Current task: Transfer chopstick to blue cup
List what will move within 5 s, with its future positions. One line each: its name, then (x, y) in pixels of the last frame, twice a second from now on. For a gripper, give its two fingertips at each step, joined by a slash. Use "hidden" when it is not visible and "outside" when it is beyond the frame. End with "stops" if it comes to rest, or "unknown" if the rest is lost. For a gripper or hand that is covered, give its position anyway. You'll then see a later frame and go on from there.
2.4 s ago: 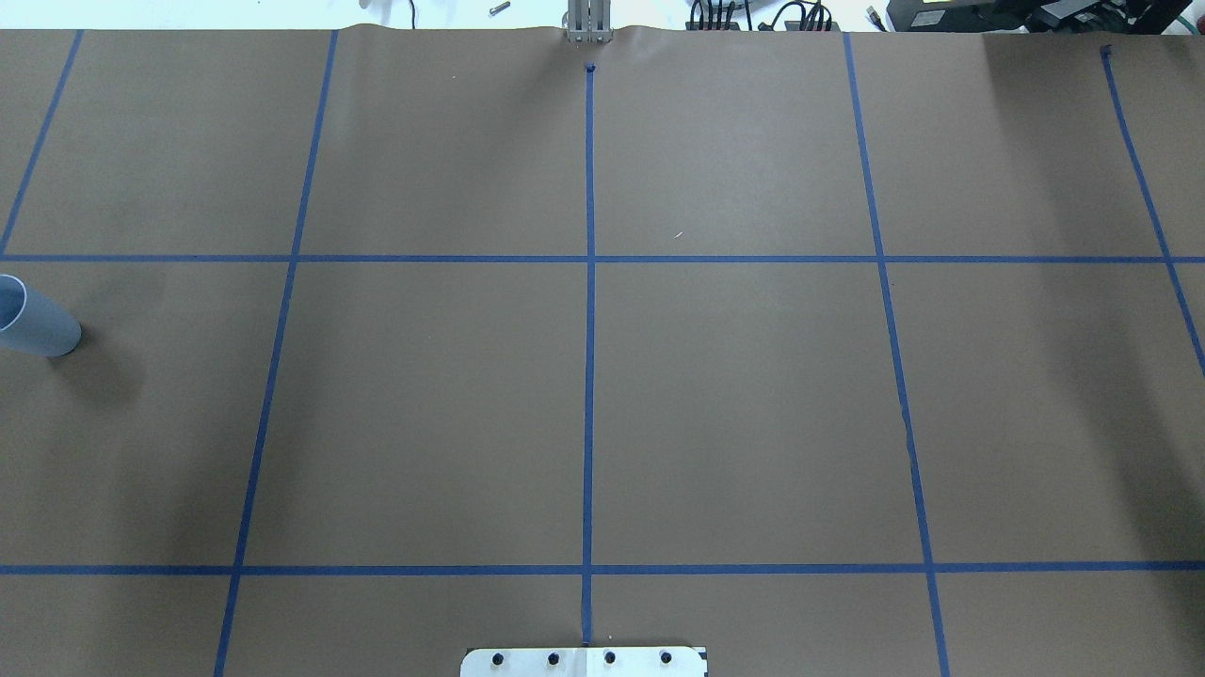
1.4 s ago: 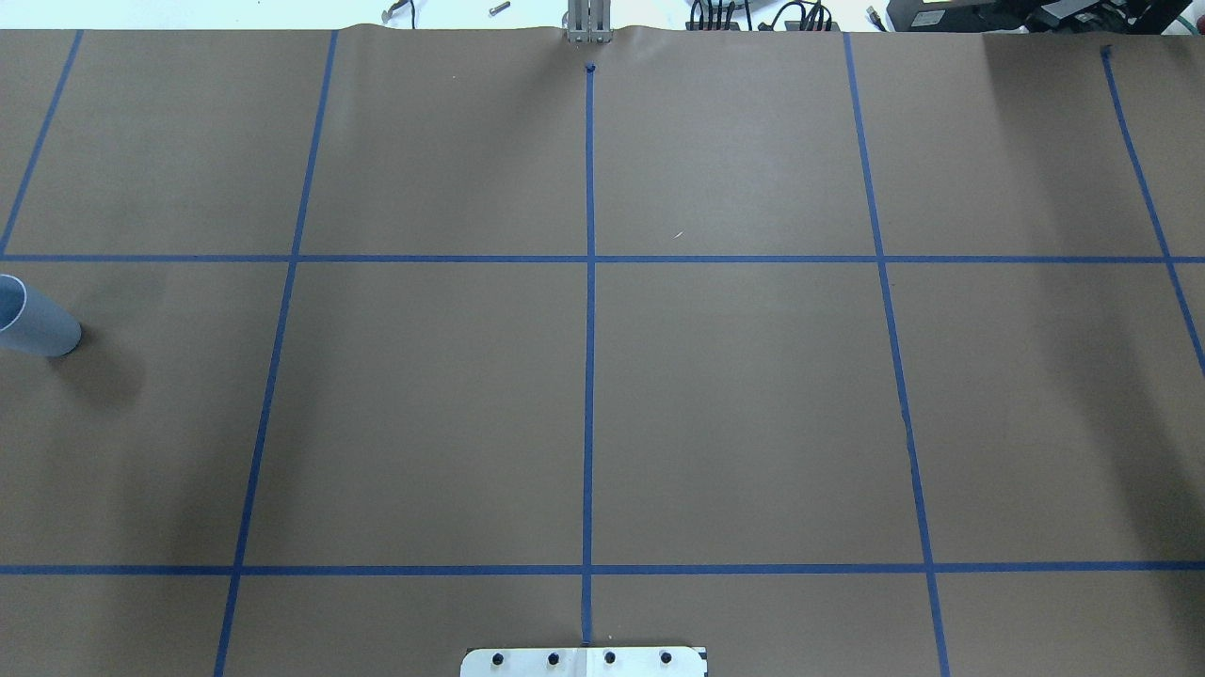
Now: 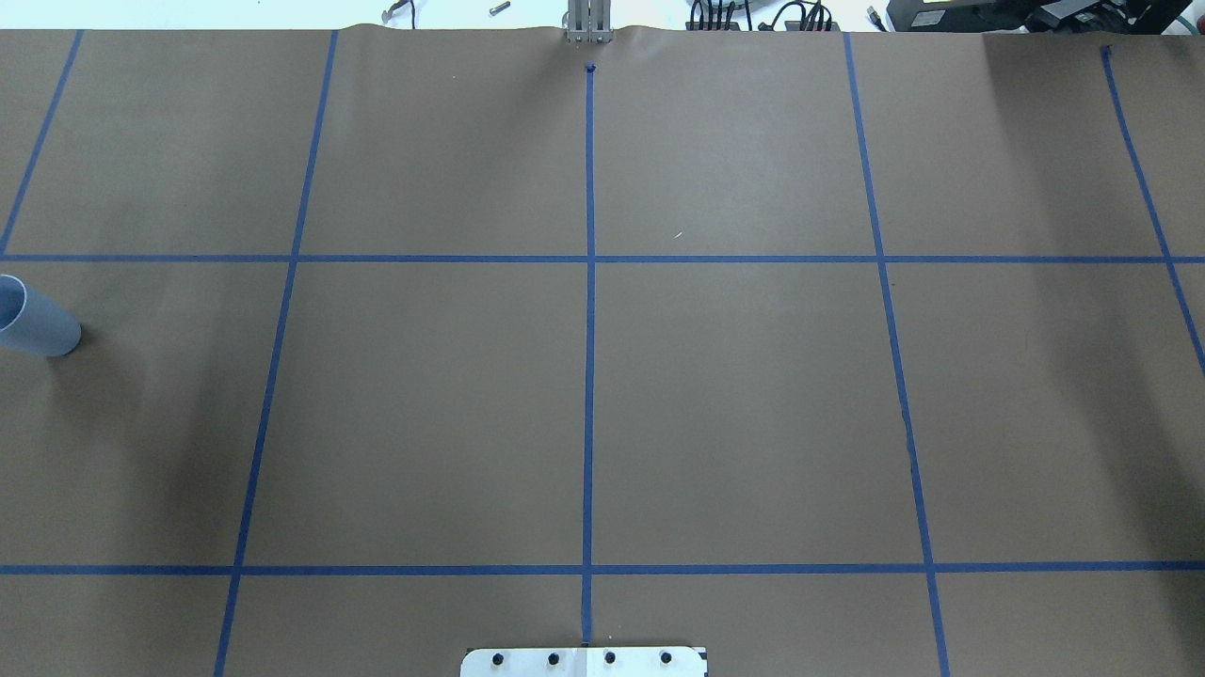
blue cup: (32, 316) (32, 316) (34, 316) (181, 300) (329, 284) (476, 277) (568, 329) (594, 351) (601, 344) (606, 330) (610, 322)
robot's left gripper: outside outside outside/(6, 318) (17, 304)/(20, 304) (189, 243)/(193, 242) (446, 285)/(449, 284) (540, 336)/(544, 336) (559, 355)/(562, 355) (569, 350)/(572, 350) (573, 331)/(577, 330) (579, 325)/(583, 324)

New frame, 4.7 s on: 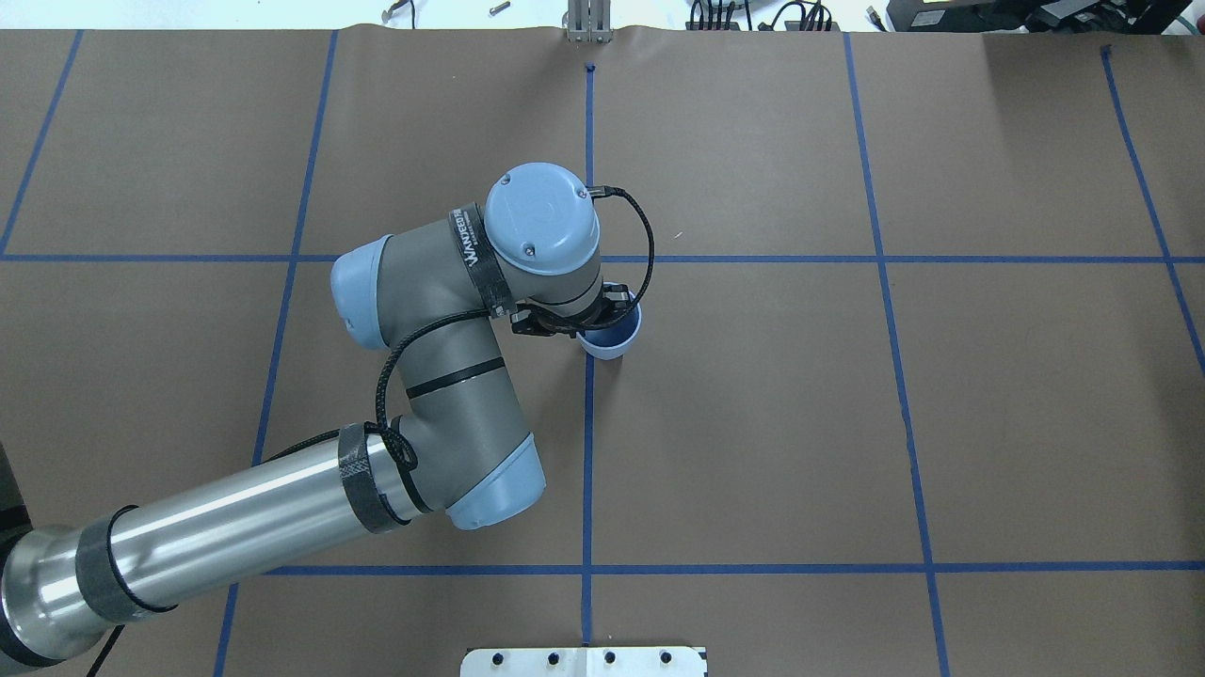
pink chopstick: hidden hidden hidden hidden hidden hidden hidden hidden hidden (1045, 162) (731, 224)
robot's left gripper: (576, 328)/(580, 327) (576, 323)/(581, 322) (541, 297)/(595, 286) (508, 289)/(584, 270) (507, 288)/(583, 270) (507, 290)/(582, 271) (505, 294)/(579, 276) (503, 295)/(578, 277) (421, 275)/(499, 260) (225, 222)/(305, 218) (106, 197)/(186, 202)
robot's right gripper: outside outside outside outside outside outside outside outside outside (1138, 157)/(1149, 158) (735, 228)/(745, 232)

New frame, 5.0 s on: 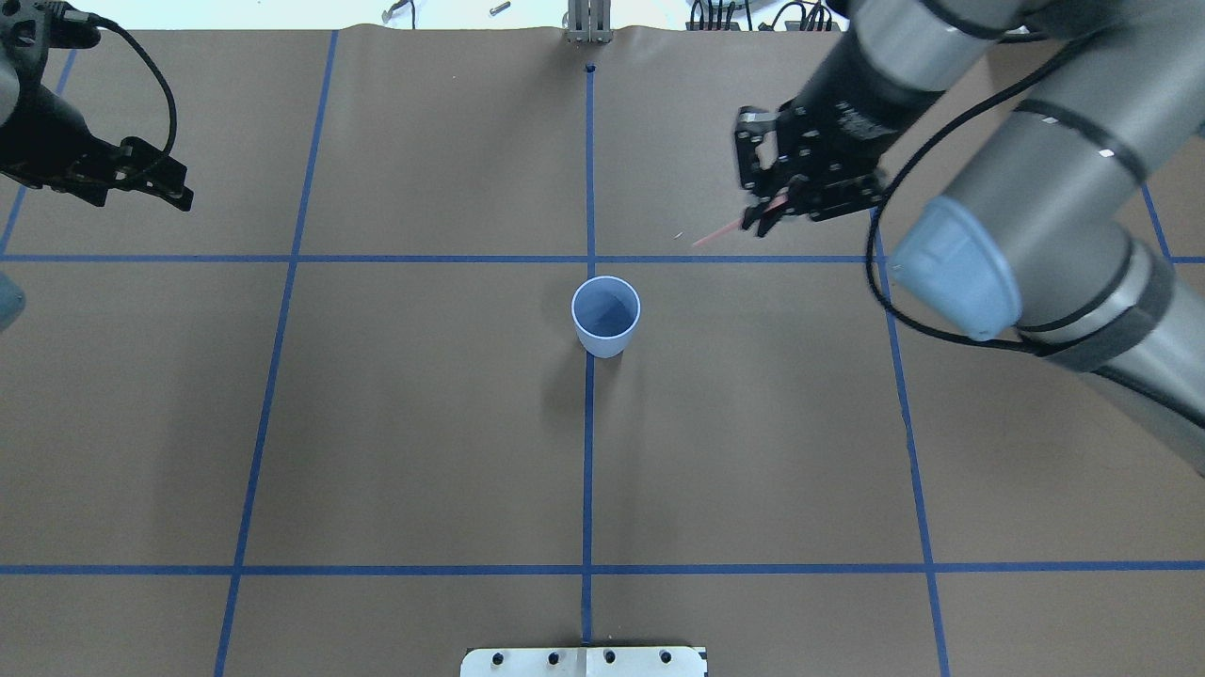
pink chopstick: (740, 222) (626, 256) (630, 274) (616, 331) stops
robot's left gripper: (109, 197)/(189, 202) (90, 194)/(170, 200) (89, 194)/(170, 200) (92, 195)/(173, 200) (94, 195)/(174, 201) (87, 193)/(167, 200) (17, 185)/(98, 201) outside outside outside outside
robot's right gripper: (755, 223)/(765, 227) (624, 261)/(634, 266) (630, 277)/(639, 282) (623, 297)/(645, 308) (706, 214)/(786, 257) (958, 175)/(1037, 208) (1194, 221)/outside outside outside stops

